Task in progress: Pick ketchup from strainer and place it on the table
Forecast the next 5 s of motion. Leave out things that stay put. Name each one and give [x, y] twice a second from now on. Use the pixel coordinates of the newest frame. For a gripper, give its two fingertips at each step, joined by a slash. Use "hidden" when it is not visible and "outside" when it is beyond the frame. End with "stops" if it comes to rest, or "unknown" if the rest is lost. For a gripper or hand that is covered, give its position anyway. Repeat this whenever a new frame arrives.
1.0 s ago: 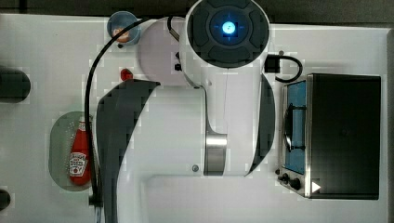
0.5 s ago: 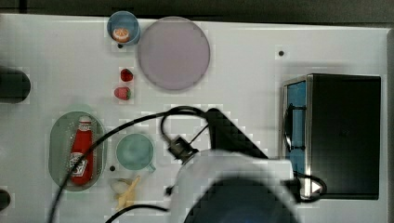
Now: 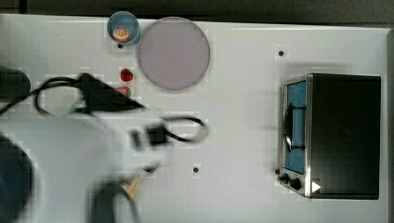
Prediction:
red ketchup bottle: hidden [81, 153] [81, 153] [81, 153] [82, 152] [81, 148] [88, 143] [120, 121] [153, 100] [235, 112] [238, 119]
robot gripper: [98, 154]/[114, 179] [91, 148]/[105, 156] [58, 151]/[70, 154] [65, 154]/[85, 155] [69, 153]/[92, 155] [72, 150]/[90, 152] [78, 145]/[97, 147] [110, 124]/[130, 125] [143, 103]/[163, 103] [225, 113]/[245, 116] [229, 120]/[248, 122]

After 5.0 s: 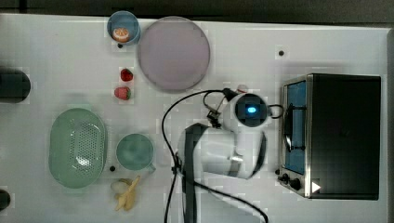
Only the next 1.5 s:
robot gripper: [228, 120]/[247, 123] [224, 114]/[247, 116] [219, 108]/[246, 110] [217, 105]/[246, 107]

